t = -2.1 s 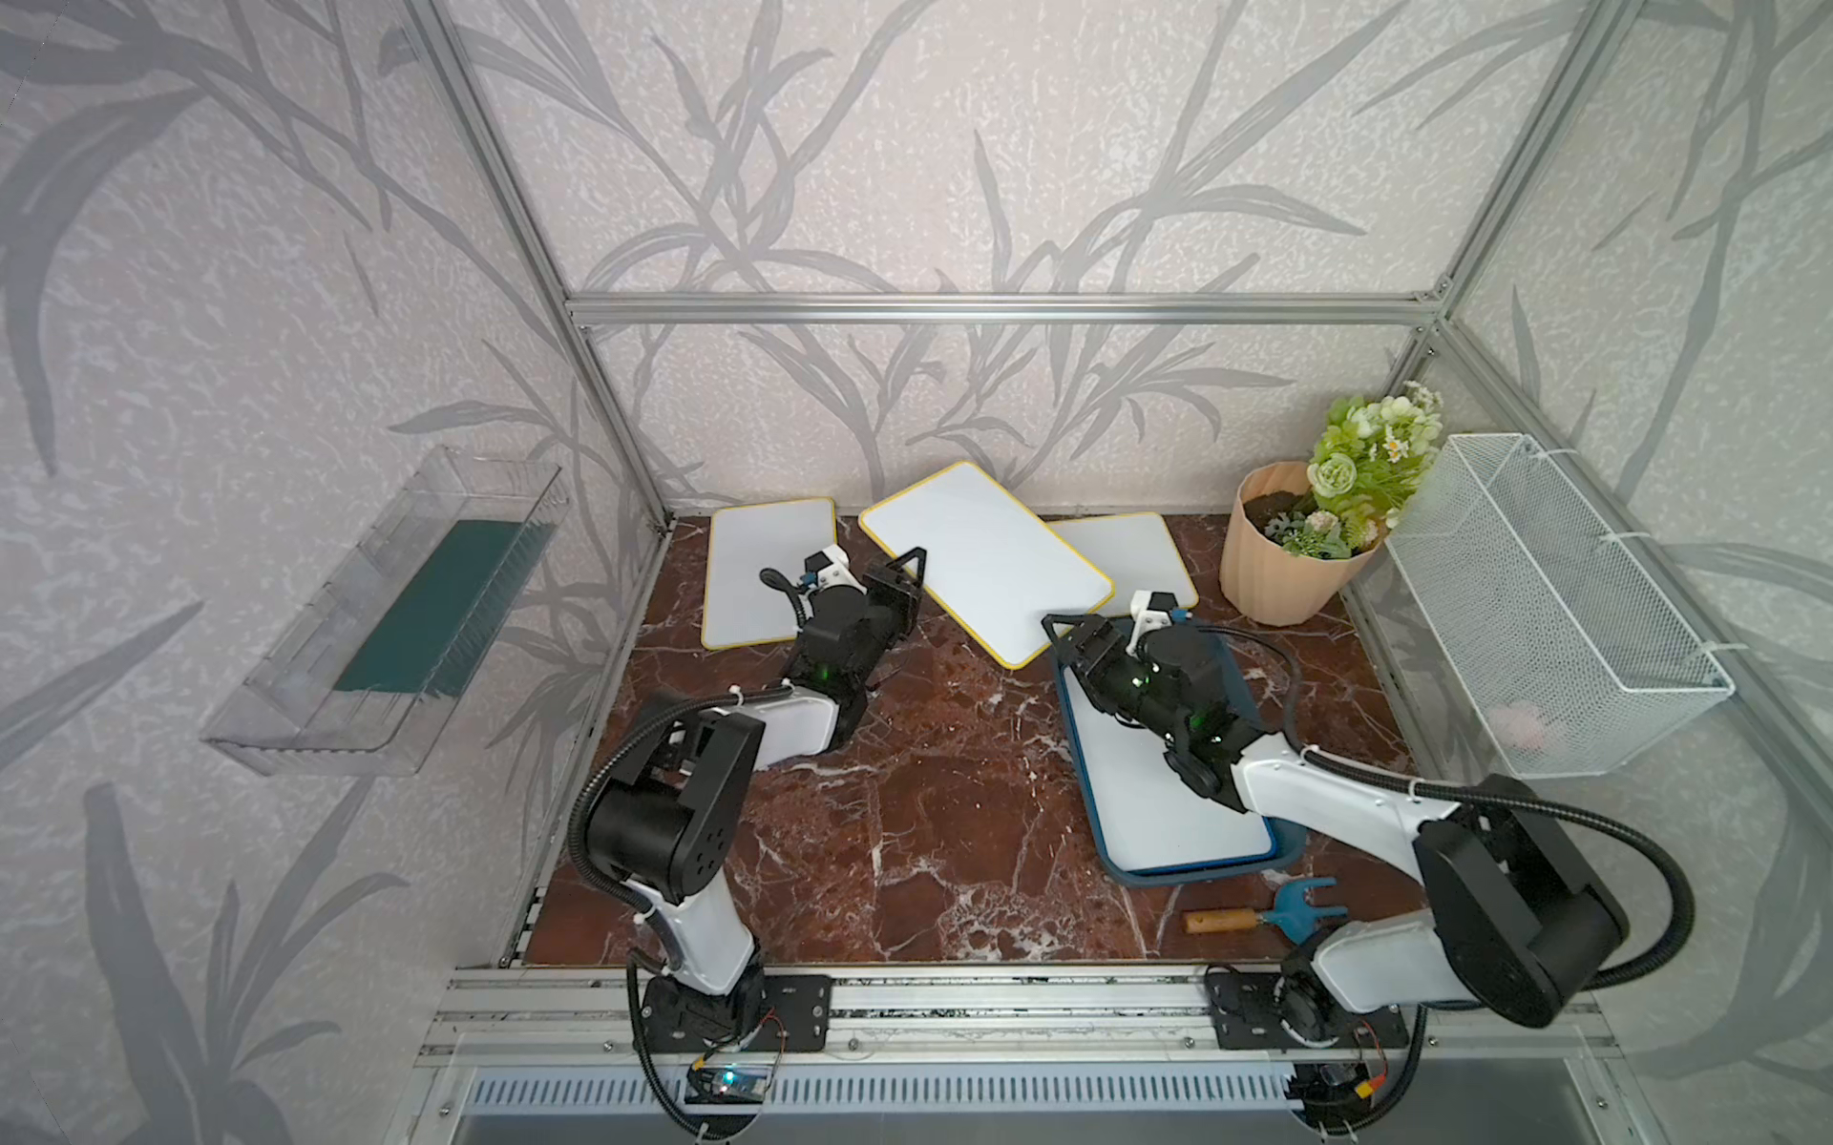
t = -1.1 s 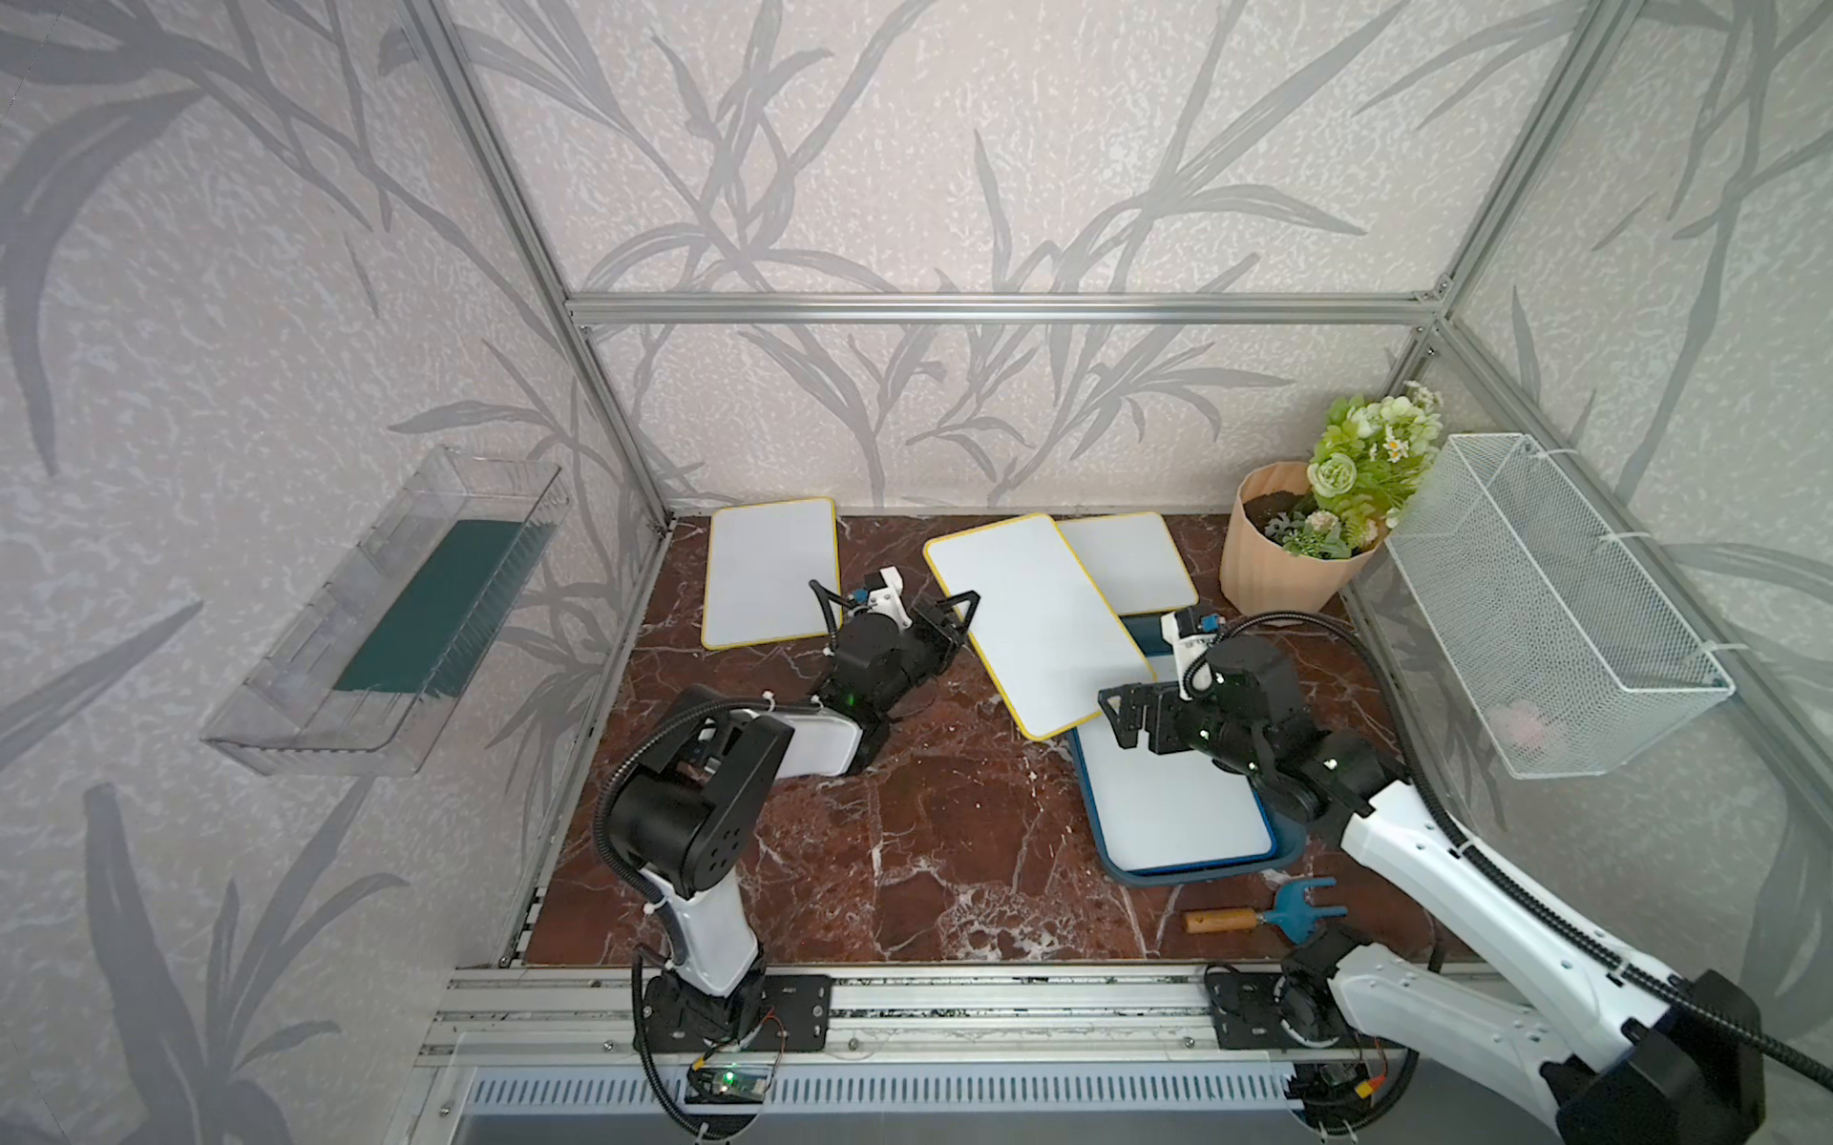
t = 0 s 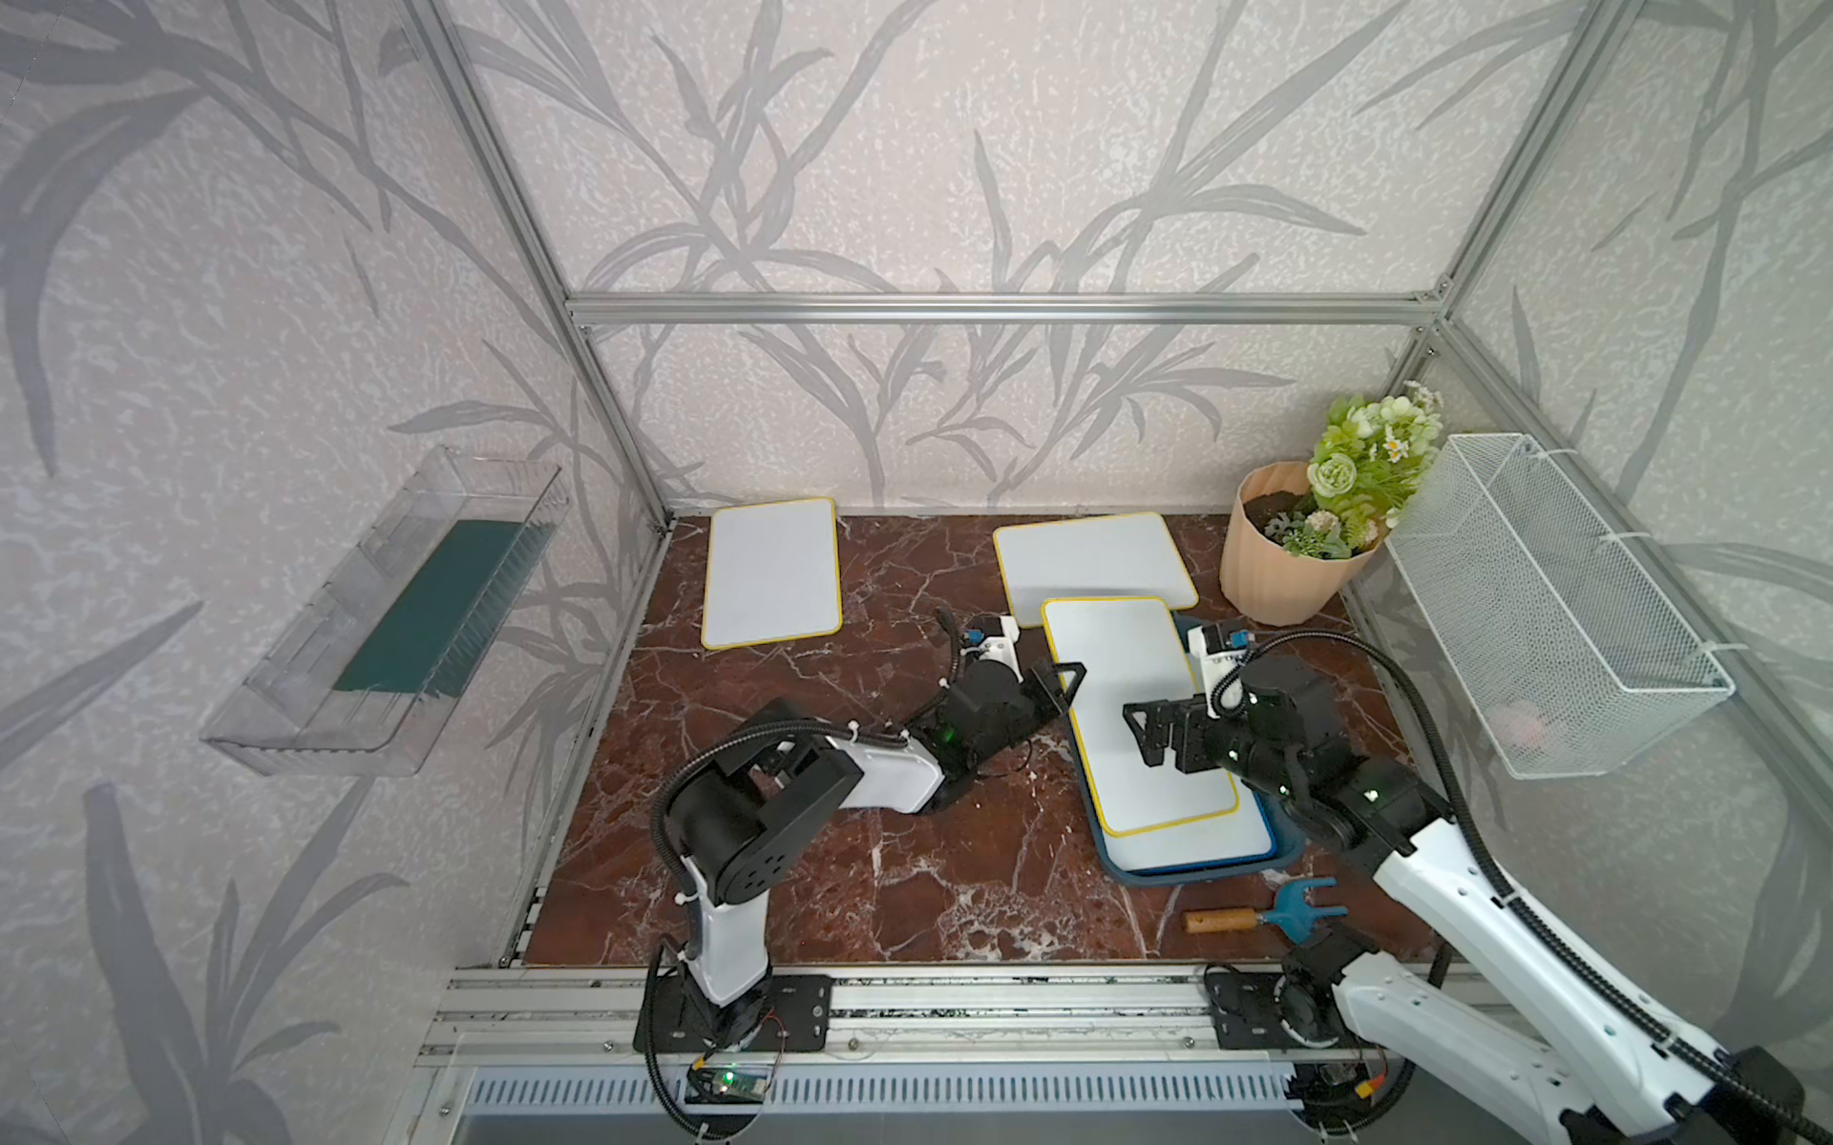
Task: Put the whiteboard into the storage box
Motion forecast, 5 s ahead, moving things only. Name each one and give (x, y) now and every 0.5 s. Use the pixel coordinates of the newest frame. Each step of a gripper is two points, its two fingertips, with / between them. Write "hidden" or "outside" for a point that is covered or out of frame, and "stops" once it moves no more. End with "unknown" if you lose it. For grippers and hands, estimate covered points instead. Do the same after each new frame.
yellow-framed whiteboard: (1137, 710) (1163, 724) (1180, 736) (1181, 741) (1182, 747) stops
robot's left gripper: (1079, 670)/(1080, 669) (1104, 682)/(1105, 681) (1120, 693)/(1120, 693) (1126, 697)/(1127, 697) (1123, 707)/(1123, 706) (1118, 711)/(1121, 709) (1103, 720)/(1124, 709) (1076, 714)/(1141, 693) (1017, 711)/(1086, 701) (923, 665)/(991, 650) (897, 635)/(963, 622)

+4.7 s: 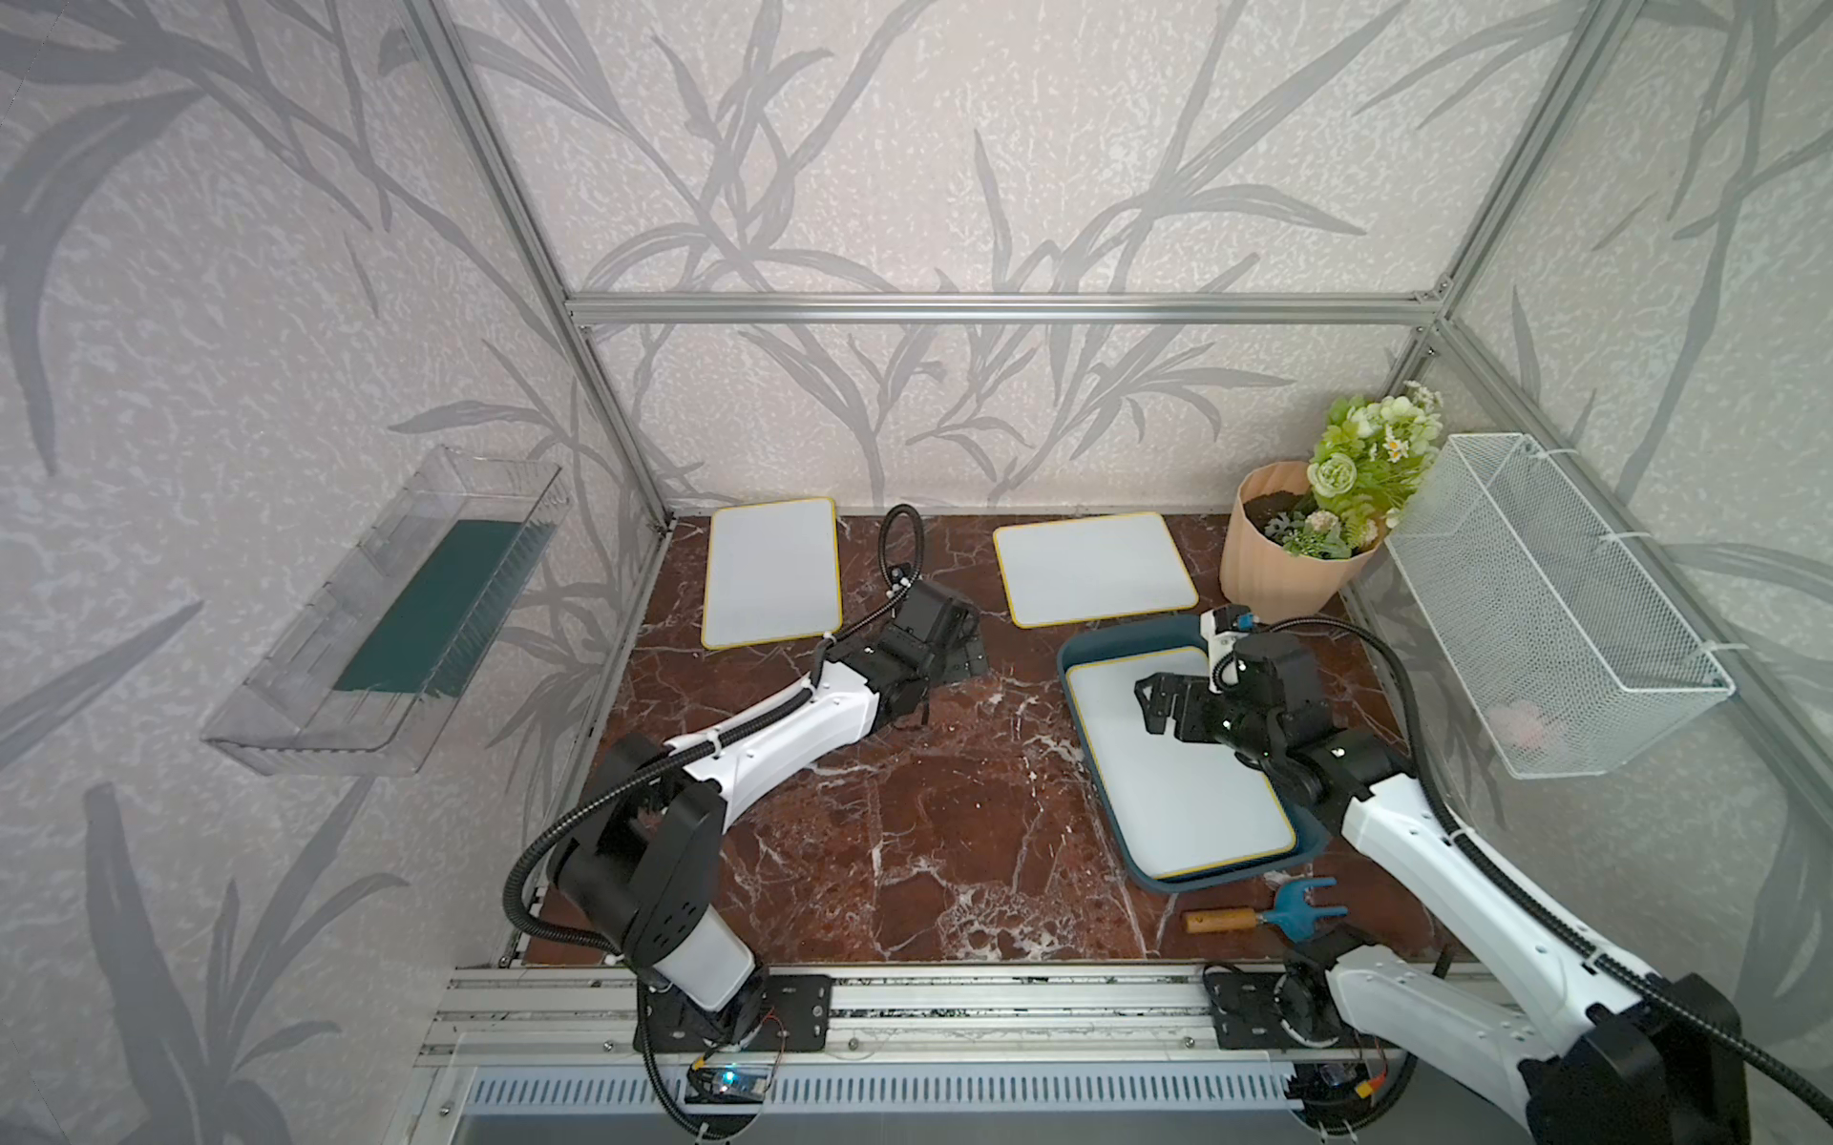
yellow-framed whiteboard: (1094, 567) (1094, 567) (1094, 567) (1094, 567) (1094, 567) (1094, 567) (1082, 572) (1061, 582) (1006, 607) (979, 631) (961, 653)
robot's left gripper: (901, 655)/(968, 640) (910, 621)/(973, 611) (929, 590)/(987, 584) (946, 578)/(995, 576) (968, 585)/(1015, 584) (970, 591)/(1016, 596) (963, 596)/(1008, 604) (923, 606)/(968, 614) (857, 649)/(905, 650) (833, 698)/(882, 692) (876, 743)/(927, 744)
robot's right gripper: (1138, 688)/(1206, 693) (1134, 681)/(1201, 683) (1117, 687)/(1186, 683) (1099, 700)/(1168, 692) (1097, 700)/(1164, 691) (1097, 702)/(1164, 693) (1097, 702)/(1164, 693) (1098, 702)/(1166, 694) (1094, 707)/(1162, 697) (1038, 709)/(1107, 688) (1025, 716)/(1096, 697)

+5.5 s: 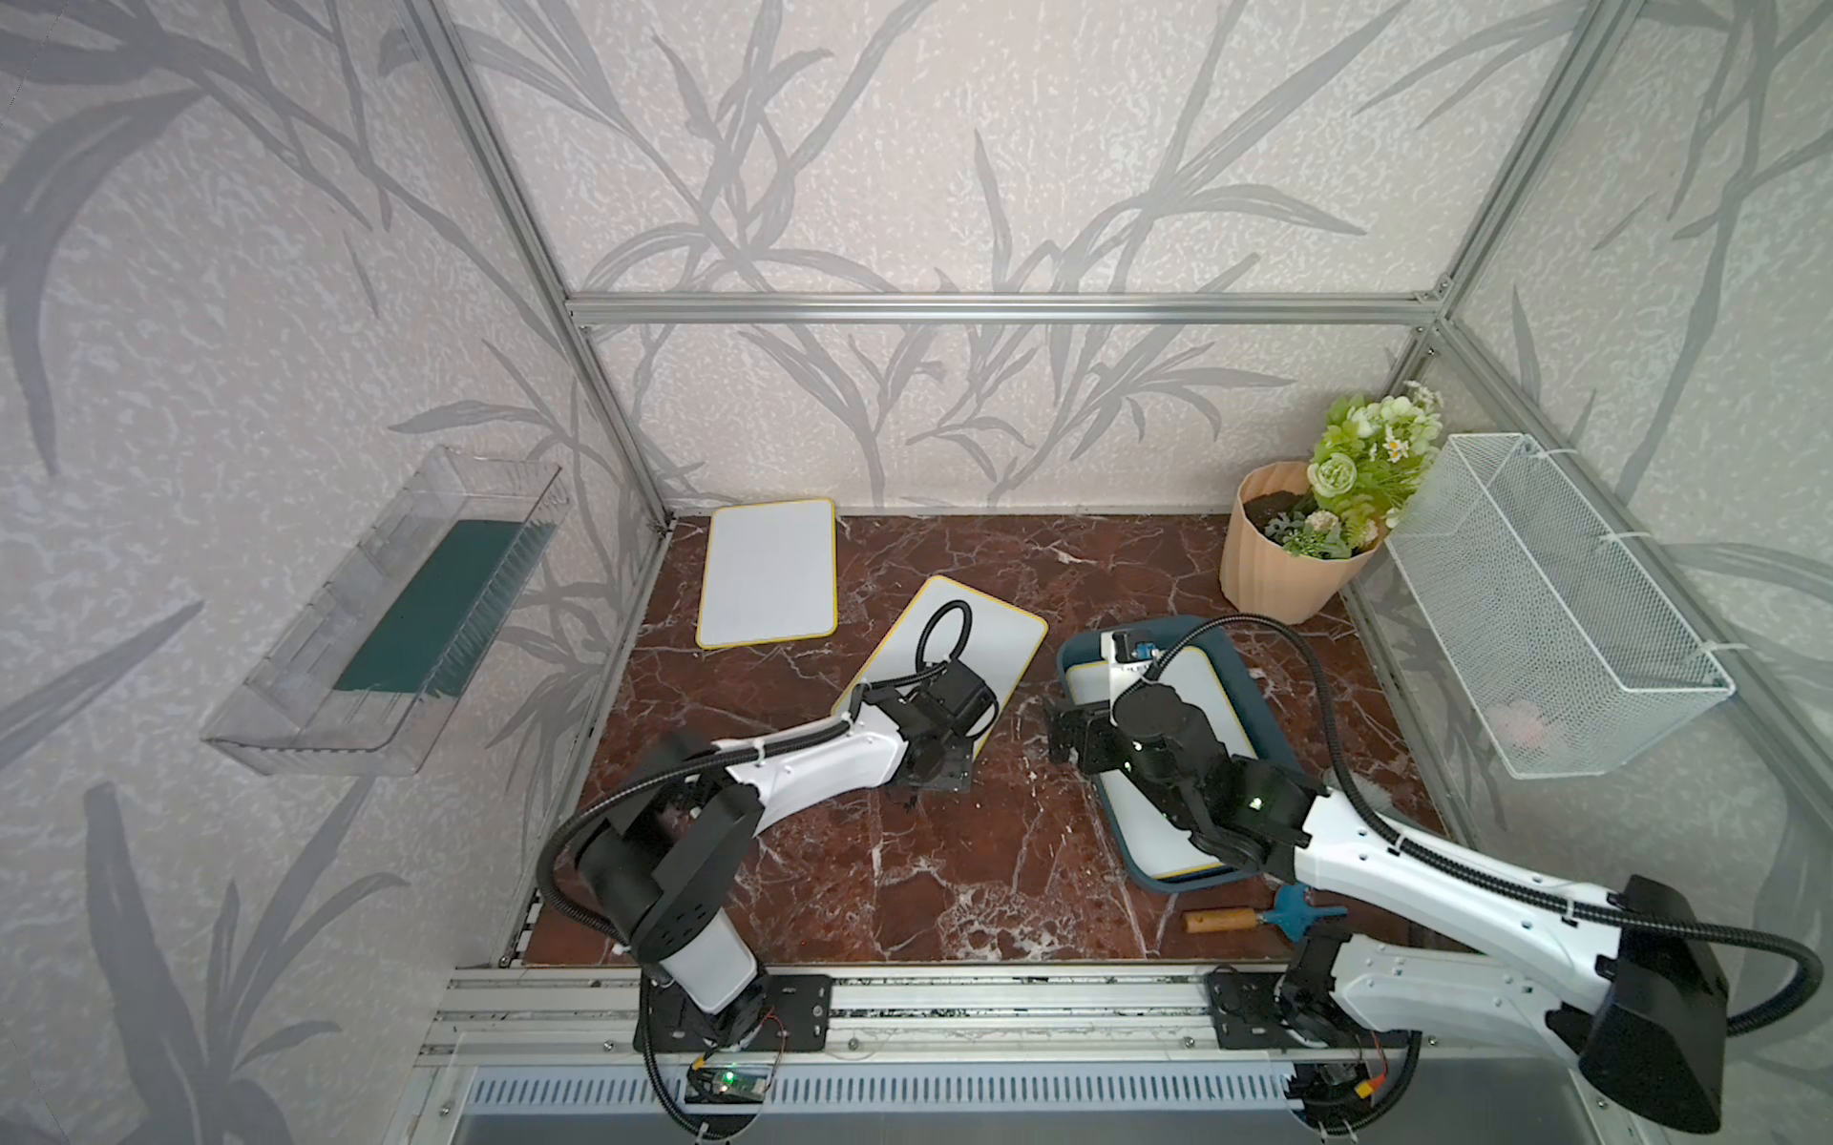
robot's left gripper: (896, 763)/(951, 767) (848, 672)/(919, 661) (850, 606)/(918, 613) (859, 639)/(916, 638) (871, 627)/(925, 625) (881, 642)/(932, 632) (871, 668)/(924, 657) (863, 696)/(918, 684) (864, 698)/(919, 686) (858, 700)/(914, 688) (847, 700)/(903, 688)
robot's right gripper: (1043, 700)/(1117, 688) (1007, 711)/(1079, 709) (963, 698)/(1029, 712) (950, 701)/(1016, 715) (952, 698)/(1017, 711) (938, 696)/(1001, 708) (946, 682)/(1008, 697) (948, 682)/(1009, 696) (947, 690)/(1012, 695) (940, 681)/(999, 693) (945, 667)/(989, 696)

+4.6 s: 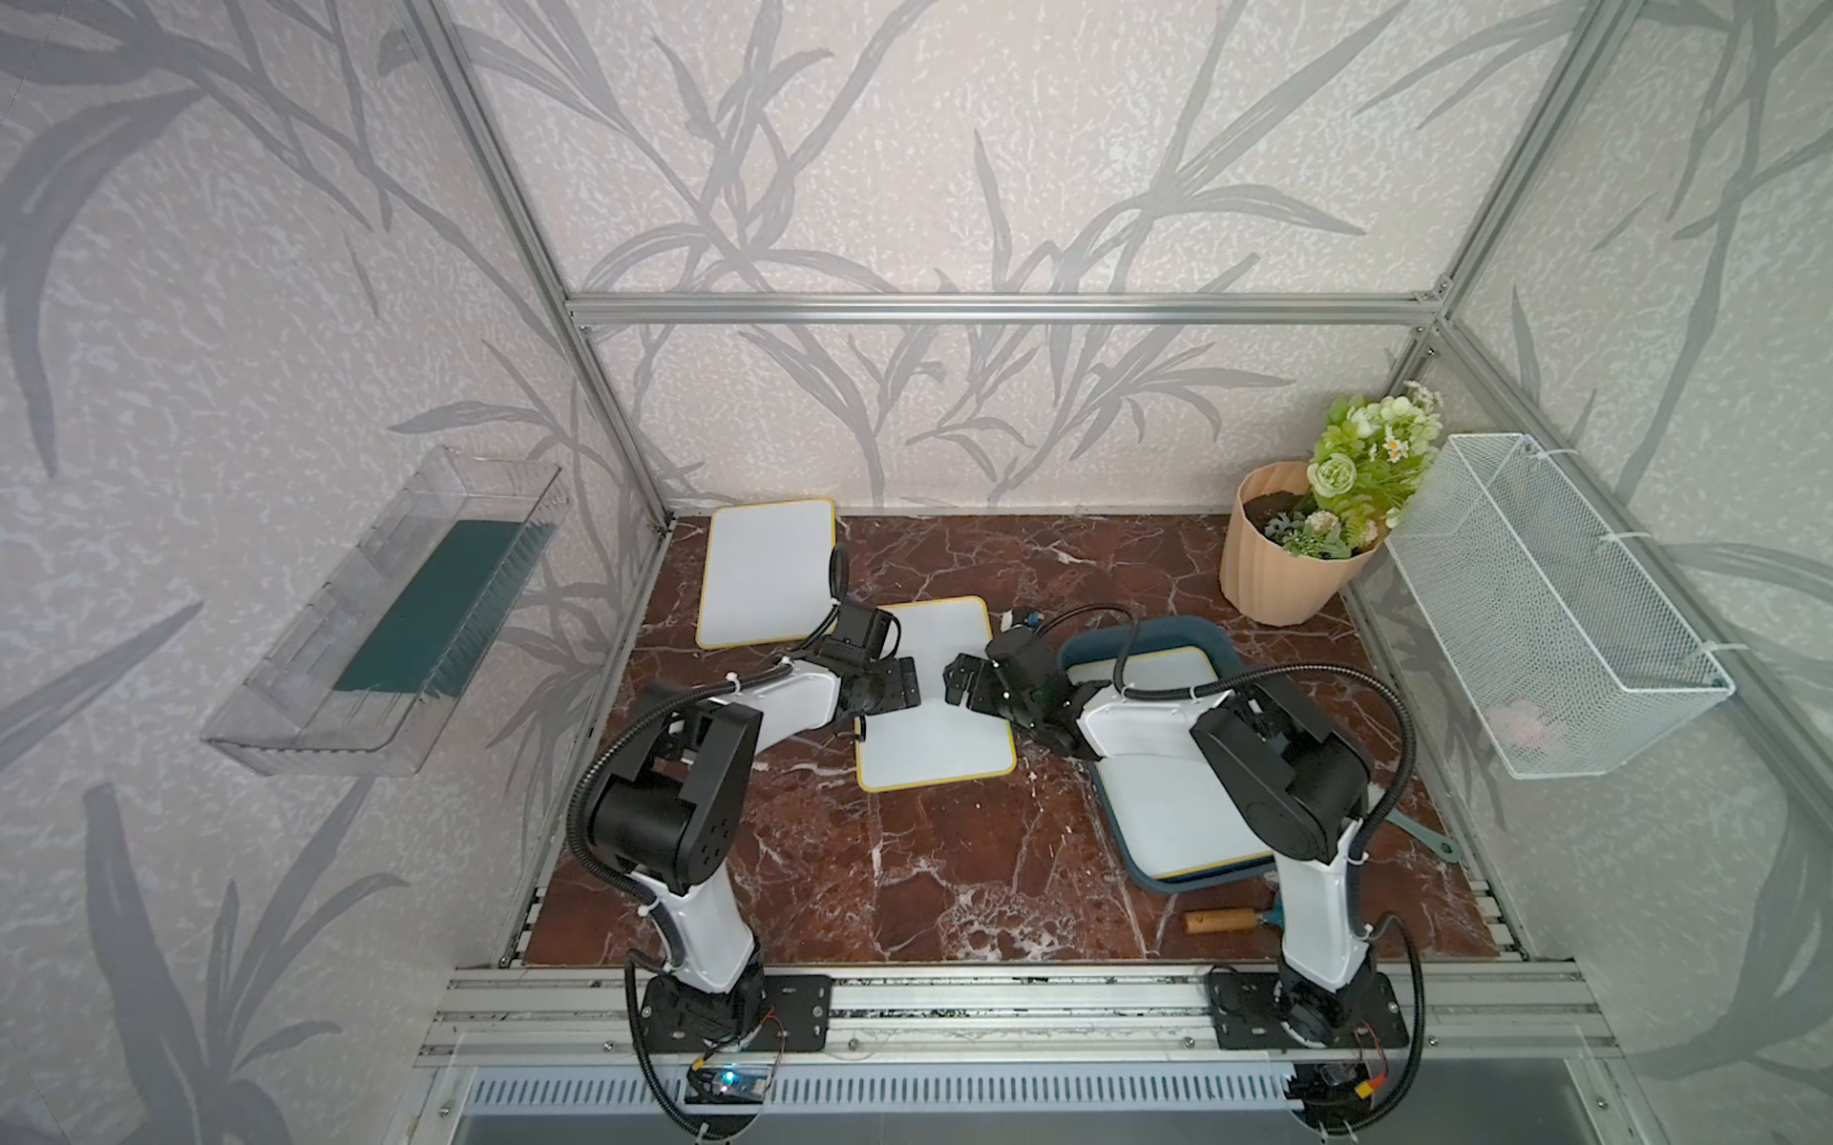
robot's right gripper: (944, 675)/(999, 692) (947, 665)/(988, 698) (959, 662)/(987, 703) (941, 681)/(984, 715) (955, 712)/(1018, 721) (919, 726)/(986, 721) (914, 720)/(981, 722) (932, 682)/(980, 712) (952, 668)/(980, 716) (951, 666)/(974, 713) (938, 691)/(992, 715)

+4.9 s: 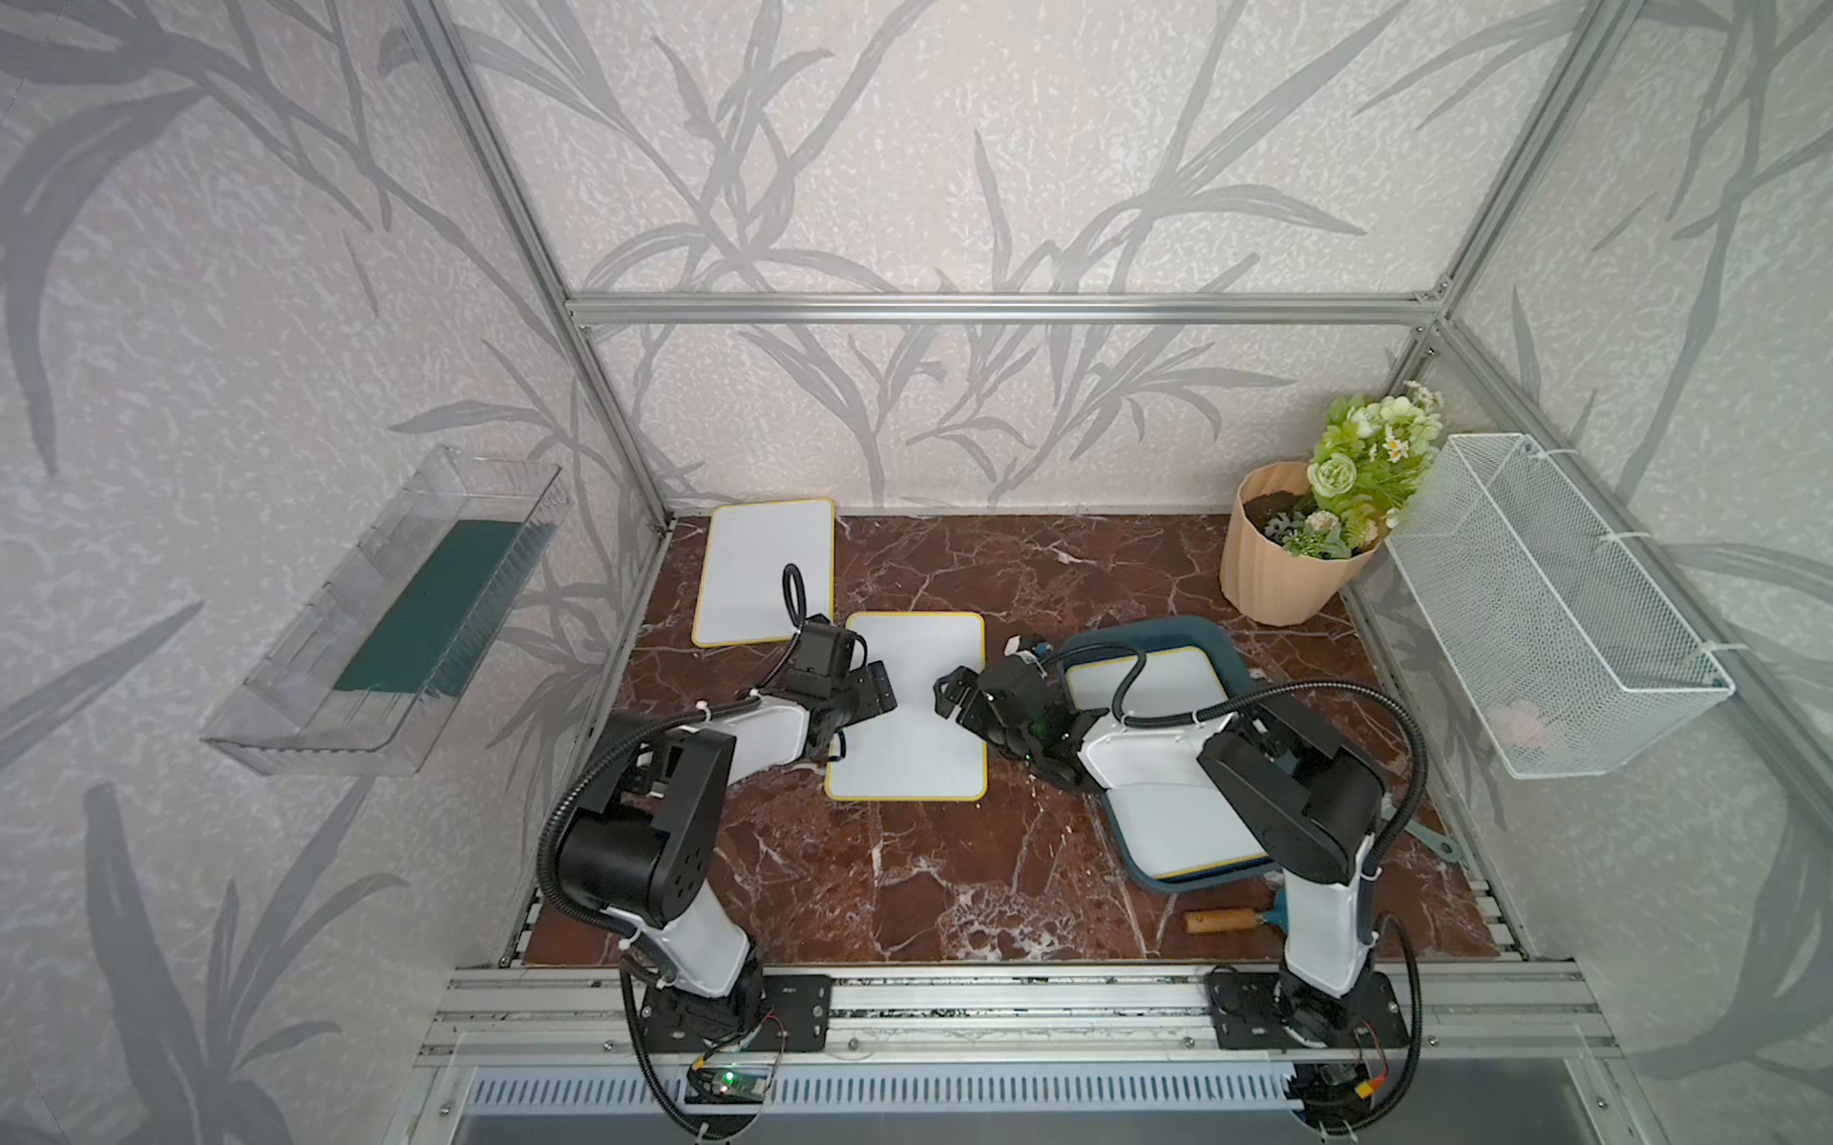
robot's right gripper: (937, 686)/(986, 717) (946, 708)/(1012, 710) (953, 710)/(1020, 711) (931, 702)/(996, 710) (941, 669)/(989, 703) (951, 668)/(985, 716) (947, 664)/(973, 709) (928, 686)/(955, 721) (944, 692)/(965, 709) (953, 681)/(964, 688) (965, 679)/(969, 682)

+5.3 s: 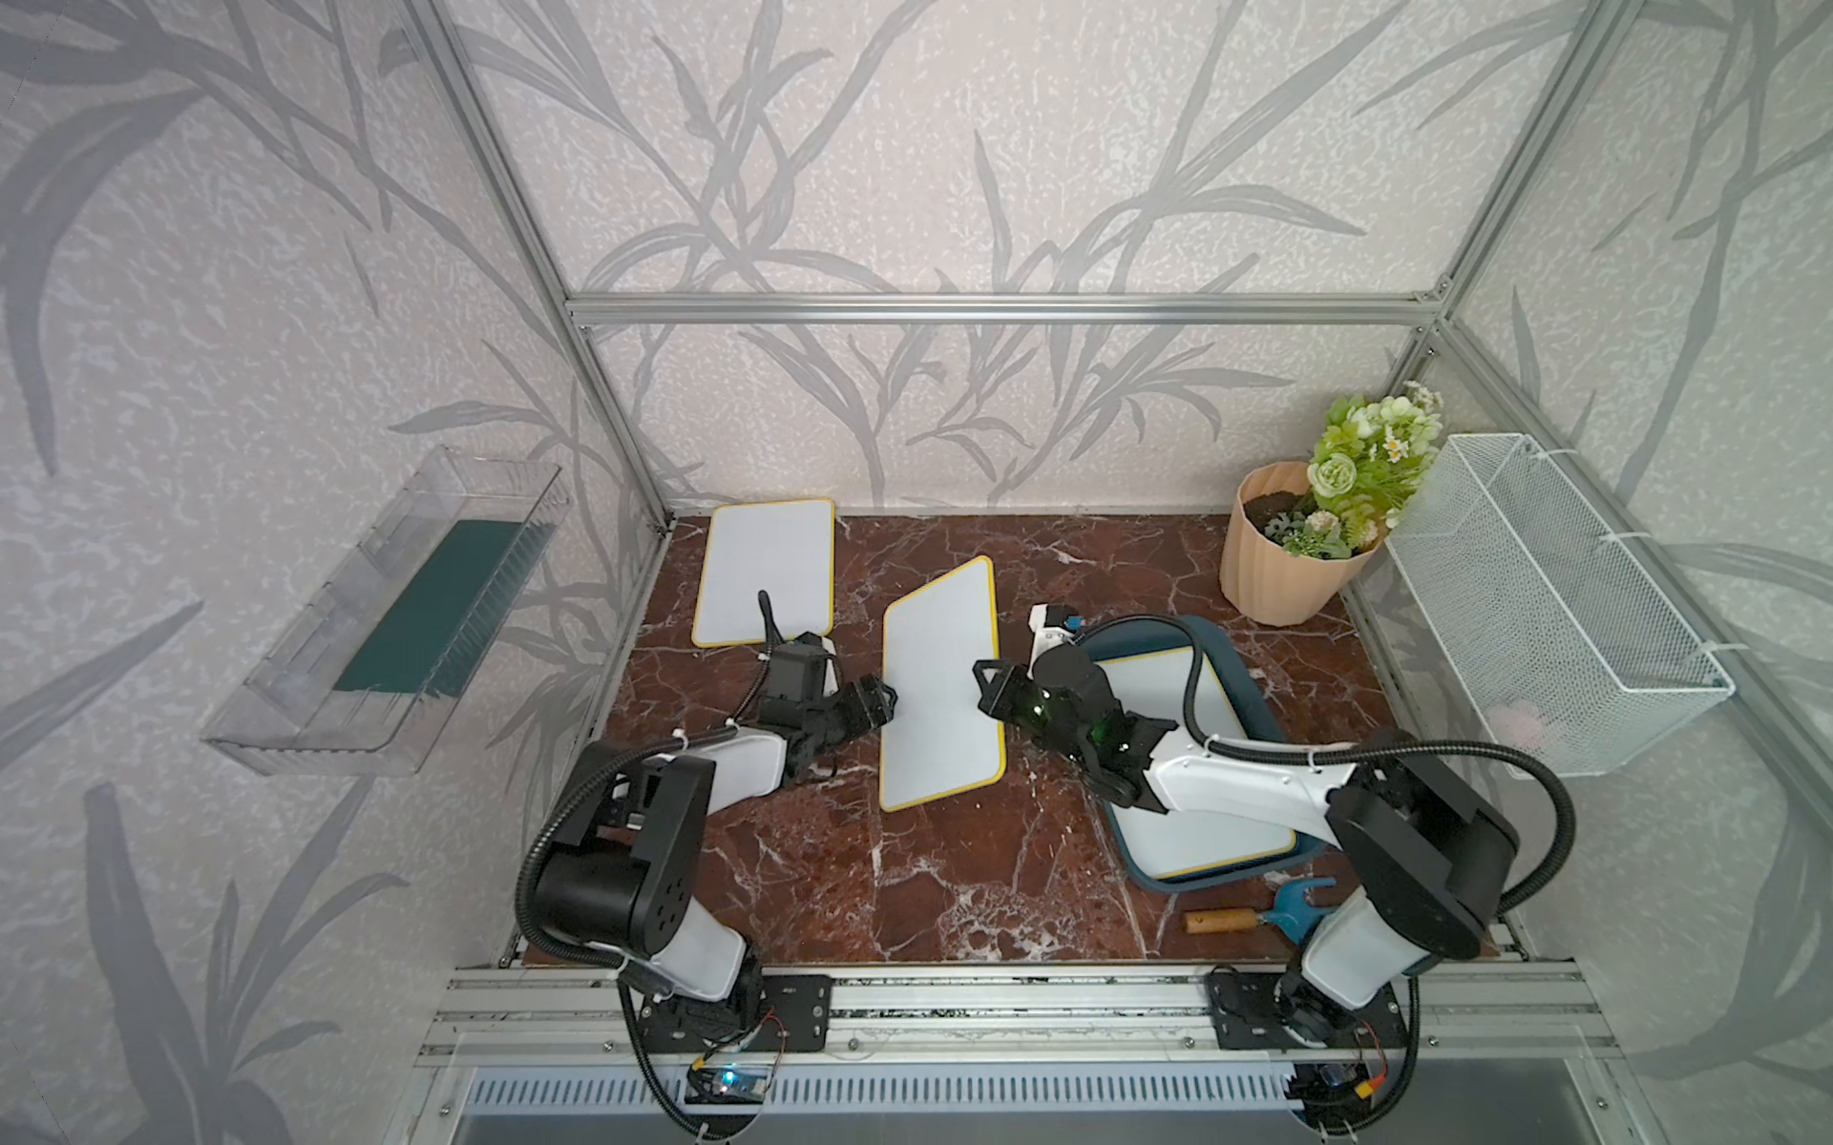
yellow-framed whiteboard: (1177, 759) (1177, 759) (1177, 759) (1177, 759) (1177, 759) (1153, 745) (1113, 723) (1073, 702) (1057, 693) stops
yellow-framed whiteboard: (939, 684) (1022, 621) (1141, 621) (1215, 628) (1223, 643) (1199, 651) (1154, 653) (1109, 655) (1074, 662) (1056, 668) (1054, 670)
blue storage box: (1186, 750) (1186, 750) (1186, 750) (1186, 750) (1186, 750) (1161, 737) (1120, 716) (1079, 695) (1063, 687) stops
robot's left gripper: (853, 718)/(895, 696) (890, 738)/(938, 722) (975, 727)/(1025, 721) (1044, 733)/(1093, 730) (1060, 729)/(1088, 727) (1059, 702)/(1062, 701) (991, 664)/(994, 663) (967, 652)/(970, 651) (968, 661)/(977, 659) (953, 657)/(983, 651) (934, 618)/(986, 613)
robot's right gripper: (976, 665)/(980, 666) (1060, 608)/(1065, 608) (1201, 607)/(1207, 606) (1265, 638)/(1272, 638) (1262, 650)/(1268, 649) (1221, 657)/(1227, 656) (1174, 656)/(1179, 656) (1134, 648)/(1139, 648) (1105, 642)/(1109, 643) (1093, 646)/(1097, 647) (1091, 646)/(1094, 648)

